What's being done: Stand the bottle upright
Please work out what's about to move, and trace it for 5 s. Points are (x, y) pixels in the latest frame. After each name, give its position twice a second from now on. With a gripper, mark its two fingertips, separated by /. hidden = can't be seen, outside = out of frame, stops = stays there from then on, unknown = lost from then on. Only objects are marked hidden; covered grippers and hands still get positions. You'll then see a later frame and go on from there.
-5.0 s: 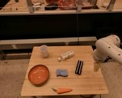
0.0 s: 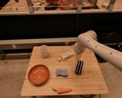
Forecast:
robot's right gripper: (77, 60)/(72, 48) (76, 60)/(71, 48) (76, 59)/(71, 48) (75, 58)/(70, 47) (75, 57)/(70, 46) (75, 57)/(70, 46) (75, 56)/(70, 46) (75, 56)/(70, 46) (75, 57)/(70, 47) (74, 57)/(70, 47) (74, 58)/(70, 48)

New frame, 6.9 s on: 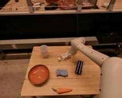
robot's right gripper: (72, 60)/(68, 50) (71, 59)/(68, 51) (71, 59)/(67, 51) (69, 59)/(64, 50) (67, 60)/(63, 51) (67, 61)/(63, 53) (67, 62)/(63, 53) (68, 62)/(64, 53) (68, 61)/(64, 53) (67, 61)/(64, 53) (66, 60)/(64, 54)

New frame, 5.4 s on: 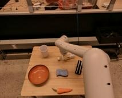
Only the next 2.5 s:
white plastic bottle: (67, 57) (67, 56) (69, 54) (69, 52) (67, 51) (67, 54)
robot's right gripper: (66, 59)/(64, 55) (67, 59)/(65, 54) (70, 57)/(68, 51) (70, 55)/(68, 49) (68, 54)/(67, 49) (69, 55)/(67, 51)

